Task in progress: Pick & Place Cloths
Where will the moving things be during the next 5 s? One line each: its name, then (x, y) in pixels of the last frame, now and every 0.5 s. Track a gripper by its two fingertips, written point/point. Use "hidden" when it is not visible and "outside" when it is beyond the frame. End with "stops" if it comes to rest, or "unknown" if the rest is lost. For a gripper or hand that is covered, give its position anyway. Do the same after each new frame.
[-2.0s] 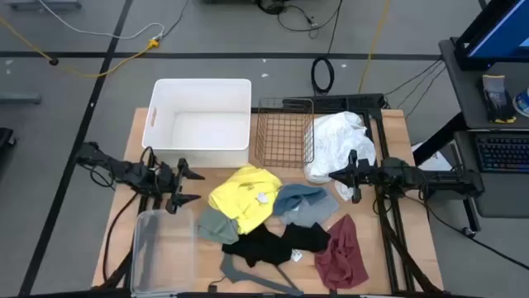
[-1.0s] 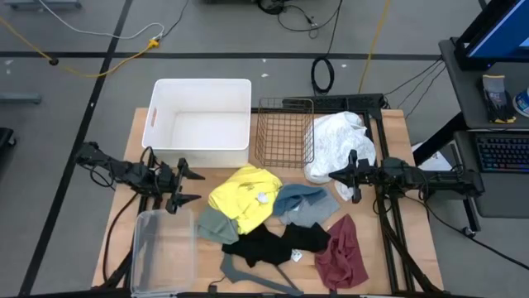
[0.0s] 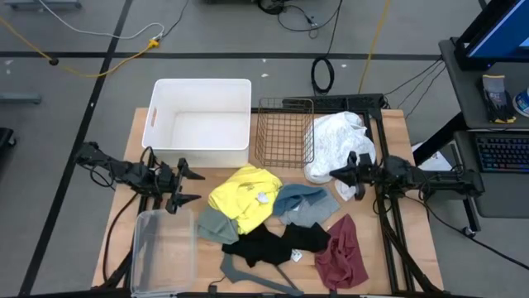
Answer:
blue cloth: (298, 198) (298, 198) (298, 198) (298, 198) (298, 198) (298, 198) (298, 198) (297, 198) (294, 196) (290, 184) (287, 175)
robot's left gripper: (205, 180)/(201, 197) (204, 176)/(201, 193) (193, 162)/(188, 179) (193, 165)/(184, 180) (193, 166)/(184, 181) (193, 163)/(185, 178) (193, 164)/(185, 178) (194, 164)/(184, 177) (194, 161)/(185, 172) (191, 153)/(184, 165) (189, 143)/(186, 158)
robot's right gripper: (329, 175)/(329, 175) (336, 167)/(335, 167) (342, 156)/(342, 156) (341, 141)/(341, 140) (324, 161)/(326, 153) (321, 197)/(318, 186) (315, 200)/(312, 190) (308, 197)/(306, 187) (308, 193)/(307, 192) (295, 175)/(295, 175) (292, 160)/(292, 160)

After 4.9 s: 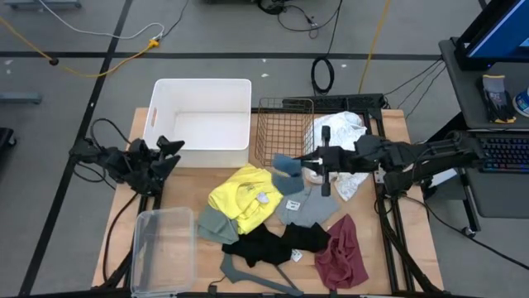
blue cloth: (288, 175) (283, 177) (270, 175) (268, 175) (266, 176) (261, 179) (262, 178) (241, 184) (205, 194) (169, 214) (158, 230)
robot's left gripper: (185, 143)/(181, 157) (209, 142)/(212, 159) (234, 150)/(241, 170) (255, 157)/(259, 179) (264, 153)/(267, 174) (270, 160)/(272, 174) (270, 170)/(270, 171) (254, 173)/(254, 174) (218, 187)/(218, 187) (177, 214)/(177, 214) (172, 219)/(172, 219)
robot's right gripper: (293, 161)/(293, 161) (285, 161)/(285, 161) (274, 163)/(274, 163) (269, 159)/(269, 159) (269, 162)/(269, 162) (264, 169)/(264, 169) (264, 167)/(264, 165) (276, 179)/(273, 169) stops

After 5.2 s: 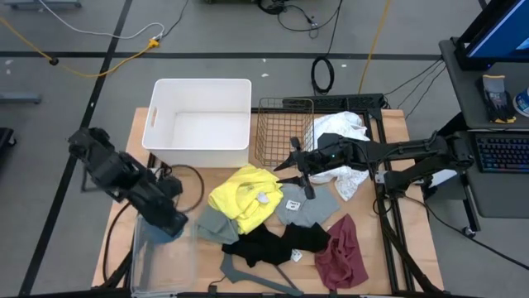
blue cloth: (160, 233) (164, 255) (167, 255) (169, 255) stops
robot's left gripper: (174, 228)/(174, 228) (181, 247)/(181, 247) (172, 248)/(173, 248) (165, 242)/(173, 249) (177, 234)/(187, 241) (218, 210)/(221, 215) (232, 199)/(232, 199) (237, 216)/(237, 217) (226, 225)/(225, 230) (232, 222)/(226, 234) (237, 226)/(231, 237)
robot's right gripper: (276, 181)/(274, 171) (276, 181)/(274, 171) (276, 181)/(274, 172) (277, 181)/(274, 172) (278, 183)/(276, 173) (286, 188)/(284, 179) (294, 196)/(293, 195) (294, 199)/(294, 199) stops

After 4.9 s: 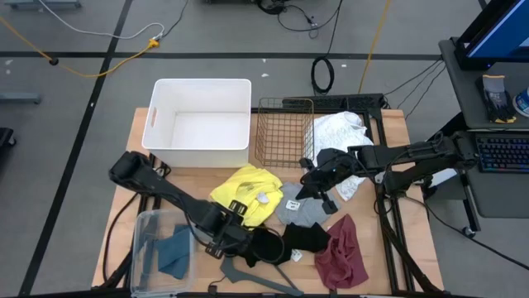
grey-green cloth: (217, 225) (219, 228) (221, 228) (229, 227) (236, 227) (241, 227) (240, 231) (213, 250) (226, 245) (221, 243) (196, 246)
robot's left gripper: (236, 226)/(230, 237) (236, 226)/(230, 235) (232, 233)/(231, 233) (231, 222)/(231, 222) (251, 196)/(251, 196) (257, 182)/(257, 182) (223, 223)/(223, 223) (192, 247)/(192, 247) (232, 219)/(232, 219) (221, 225)/(221, 225) (182, 235)/(182, 235)

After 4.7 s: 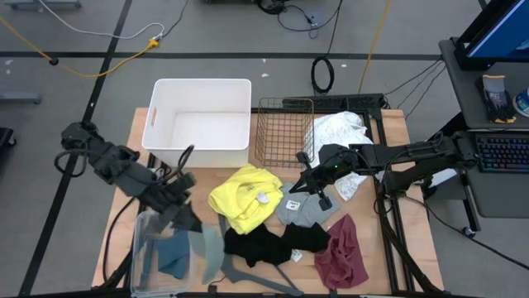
grey-green cloth: (207, 248) (189, 244) (170, 240) (164, 238) (165, 238) (171, 239) (174, 241) stops
robot's left gripper: (205, 232)/(205, 232) (167, 235)/(167, 235) (156, 233)/(156, 233) (162, 229)/(162, 229) (172, 232)/(172, 232) (170, 244)/(170, 244) (170, 244)/(173, 247) (153, 246)/(164, 256) (166, 230)/(176, 239) (203, 179)/(210, 191) (207, 156)/(216, 169)
robot's right gripper: (290, 192)/(290, 192) (290, 192)/(290, 192) (290, 192)/(290, 192) (288, 187)/(288, 187) (288, 187)/(288, 187) (288, 188)/(288, 188) (288, 188)/(288, 188) (288, 188)/(288, 188) (289, 188)/(289, 188) (297, 191)/(297, 191) (301, 198)/(301, 198)

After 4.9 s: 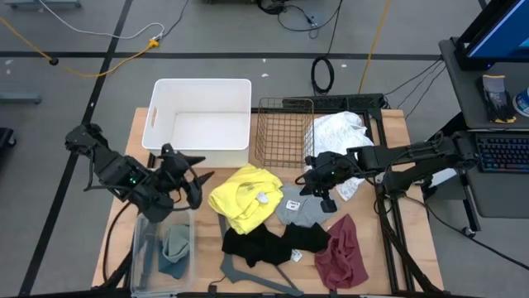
robot's left gripper: (207, 158)/(216, 171) (213, 165)/(221, 177) (223, 173)/(231, 185) (235, 178)/(242, 191) (243, 182)/(248, 194) (247, 183)/(251, 195) (246, 187)/(250, 199) stops
robot's right gripper: (300, 195)/(300, 195) (308, 204)/(308, 204) (317, 203)/(317, 203) (325, 214)/(325, 214) (325, 214)/(325, 214) (315, 219)/(315, 218) (316, 236)/(311, 228) (319, 250)/(313, 239) (317, 252)/(311, 241) (315, 249)/(310, 237) (312, 247)/(306, 236)

